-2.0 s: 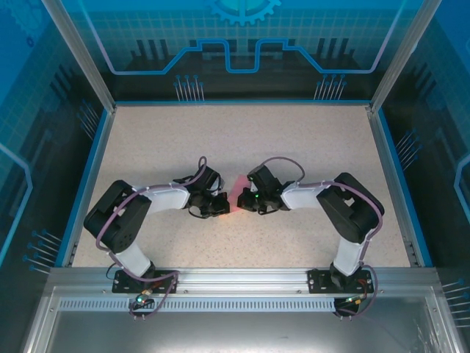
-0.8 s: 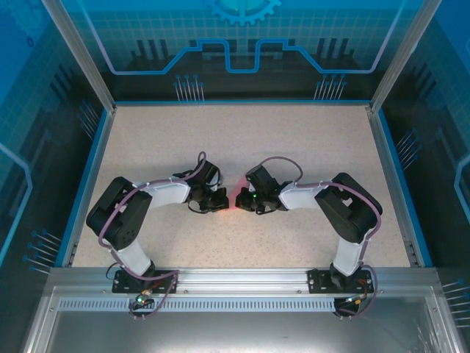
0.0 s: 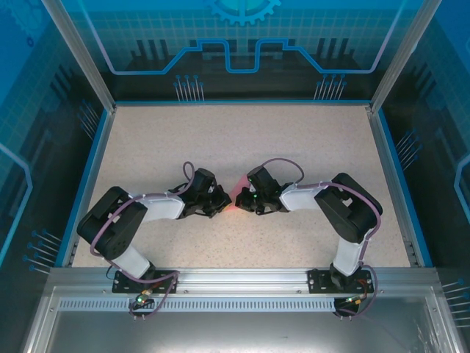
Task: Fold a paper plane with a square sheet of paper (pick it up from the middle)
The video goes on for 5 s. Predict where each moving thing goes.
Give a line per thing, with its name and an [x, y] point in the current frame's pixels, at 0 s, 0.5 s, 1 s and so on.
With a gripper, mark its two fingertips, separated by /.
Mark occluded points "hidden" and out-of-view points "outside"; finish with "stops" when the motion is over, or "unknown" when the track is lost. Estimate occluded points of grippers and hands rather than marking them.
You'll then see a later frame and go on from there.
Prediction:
robot's left gripper: [230, 203]/[230, 203] [230, 206]/[230, 206] [223, 207]/[223, 207] [210, 211]/[210, 211] [188, 184]/[205, 173] [181, 190]/[203, 178] [185, 190]/[207, 180] [209, 192]/[225, 187] [238, 200]/[242, 200] [241, 200]/[242, 200] [238, 201]/[238, 201]
robot's right gripper: [237, 204]/[237, 204] [237, 204]/[237, 204] [239, 205]/[239, 205] [241, 204]/[241, 204] [225, 196]/[228, 196] [222, 207]/[227, 207] [227, 214]/[232, 212] [243, 200]/[255, 202] [256, 194]/[272, 203] [253, 197]/[268, 206] [253, 198]/[265, 205]

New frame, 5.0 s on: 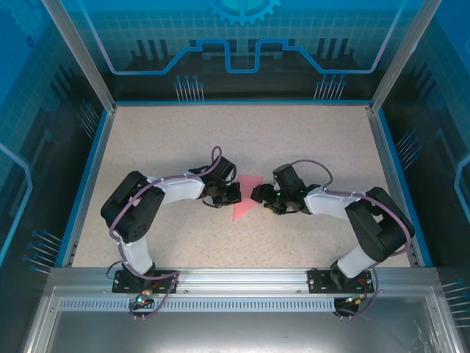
robot's left gripper: [238, 201]/[238, 201] [237, 202]/[237, 202] [237, 202]/[237, 202] [237, 202]/[237, 202] [237, 202]/[237, 202] [230, 194]/[237, 192] [219, 189]/[235, 186] [214, 191]/[235, 190] [222, 197]/[239, 203] [233, 201]/[245, 212] [242, 201]/[250, 212]
robot's right gripper: [253, 198]/[265, 205] [253, 195]/[262, 201] [253, 196]/[261, 201] [252, 197]/[259, 201] [249, 197]/[254, 201] [253, 197]/[253, 197] [255, 187]/[255, 187] [252, 179]/[253, 179] [258, 195]/[258, 195] [259, 201]/[259, 201] [256, 200]/[256, 200]

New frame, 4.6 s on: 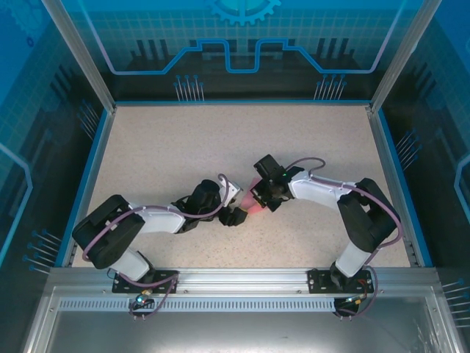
robot's left gripper: [235, 201]/[246, 212] [243, 202]/[249, 211] [244, 202]/[247, 206] [243, 201]/[248, 208] [244, 202]/[247, 207] [245, 204]/[246, 206] [246, 206]/[248, 207] [244, 208]/[245, 209] [244, 208]/[246, 209] [242, 211]/[248, 211] [235, 207]/[244, 207]
robot's right gripper: [258, 201]/[258, 201] [256, 200]/[256, 200] [254, 199]/[256, 202] [256, 199]/[256, 199] [254, 199]/[255, 200] [251, 193]/[261, 204] [257, 186]/[271, 196] [254, 194]/[263, 200] [252, 199]/[260, 205] stops

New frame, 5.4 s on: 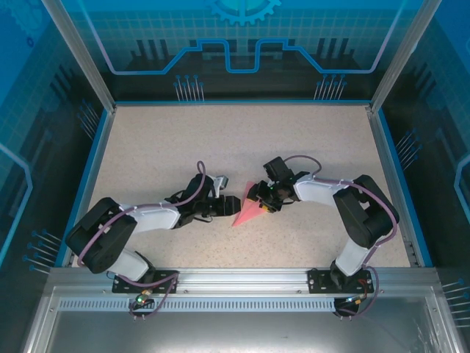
robot's left gripper: [232, 207]/[241, 206] [240, 210]/[246, 208] [246, 208]/[250, 207] [247, 209]/[248, 209] [247, 208]/[248, 208] [247, 208]/[247, 208] [247, 207]/[247, 207] [245, 209]/[249, 207] [238, 204]/[243, 202] [244, 211]/[246, 210] [243, 211]/[244, 211]

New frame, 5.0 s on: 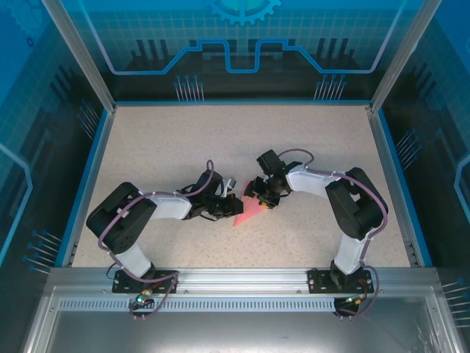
robot's right gripper: [249, 198]/[261, 204] [250, 199]/[261, 204] [250, 200]/[261, 205] [249, 200]/[261, 205] [249, 200]/[261, 206] [249, 201]/[261, 206] [249, 201]/[262, 207] [248, 199]/[260, 204] [250, 194]/[257, 195] [246, 203]/[246, 203] [251, 200]/[252, 200]

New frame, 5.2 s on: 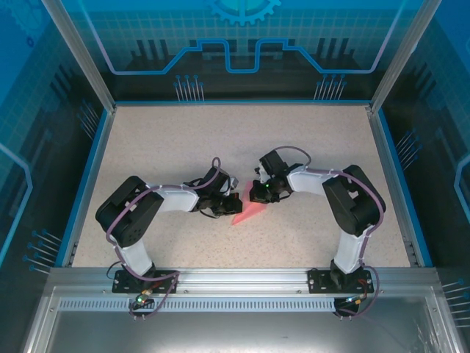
robot's left gripper: [241, 211]/[241, 211] [241, 211]/[241, 211] [240, 211]/[241, 211] [240, 212]/[240, 212] [239, 212]/[239, 212] [238, 212]/[239, 212] [239, 212]/[239, 212] [239, 211]/[240, 211] [239, 211]/[239, 211] [241, 201]/[242, 201] [239, 213]/[239, 213]
robot's right gripper: [252, 200]/[252, 200] [252, 196]/[252, 196] [245, 204]/[246, 204] [254, 191]/[254, 191] [245, 190]/[245, 190] [251, 194]/[251, 194] [271, 180]/[271, 180] [250, 190]/[250, 190] [245, 201]/[245, 201] stops

